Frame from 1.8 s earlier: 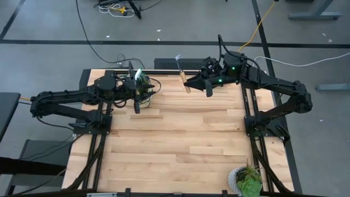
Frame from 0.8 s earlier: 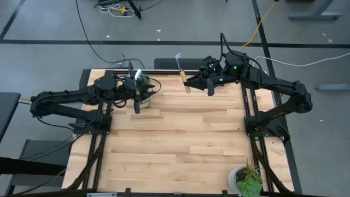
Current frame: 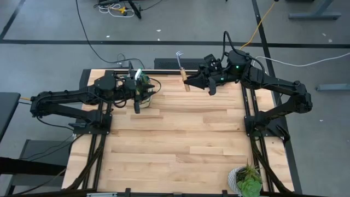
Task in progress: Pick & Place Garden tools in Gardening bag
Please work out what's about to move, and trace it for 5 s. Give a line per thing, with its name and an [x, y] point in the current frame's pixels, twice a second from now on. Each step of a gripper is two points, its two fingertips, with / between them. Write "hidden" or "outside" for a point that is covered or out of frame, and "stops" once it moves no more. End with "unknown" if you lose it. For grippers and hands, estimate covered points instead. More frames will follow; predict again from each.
robot's left gripper: [155, 86]/[156, 92] [155, 86]/[156, 92] [155, 86]/[156, 92] [156, 83]/[157, 89] [158, 80]/[160, 86] [161, 76]/[163, 82] [173, 72]/[174, 79] [173, 71]/[174, 77] stops

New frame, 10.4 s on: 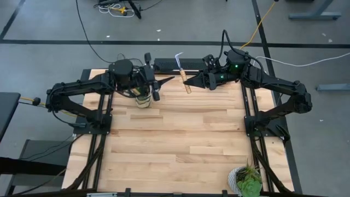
robot's left gripper: [173, 70]/[174, 77] [175, 77]/[175, 83] [175, 82]/[175, 86] [179, 80]/[178, 82] [183, 80]/[182, 83] [184, 79]/[183, 81] [188, 79]/[187, 81] stops

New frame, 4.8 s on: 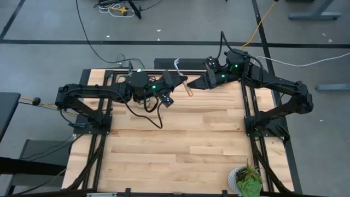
small hand rake with wooden handle: [182, 78] [181, 78] [180, 75] [177, 72] [162, 71] [151, 73] [148, 75] stops
robot's left gripper: [187, 77]/[186, 78] [186, 78]/[185, 79] [184, 73]/[184, 76] [182, 70]/[183, 73] [167, 67]/[168, 71] [156, 74]/[156, 77] [155, 77]/[156, 80] [148, 79]/[149, 82] [147, 76]/[147, 79] [153, 73]/[153, 76] [153, 73]/[153, 76]
robot's right gripper: [187, 85]/[187, 87] [192, 84]/[192, 85] [198, 77]/[198, 76] stops

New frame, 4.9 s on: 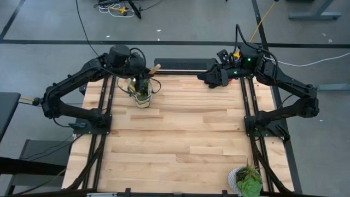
small hand rake with wooden handle: [147, 76] [142, 76] [137, 75] [132, 75] [139, 81] [141, 83] [142, 83] [144, 84] [144, 85] stops
robot's left gripper: [153, 73]/[154, 76] [149, 74]/[149, 77] [136, 69]/[136, 73] [136, 72]/[136, 75] [144, 78]/[145, 80] [145, 79]/[147, 81] [146, 79]/[147, 81] [147, 80]/[149, 82] [147, 80]/[149, 82] [144, 81]/[147, 84] [143, 80]/[149, 86]

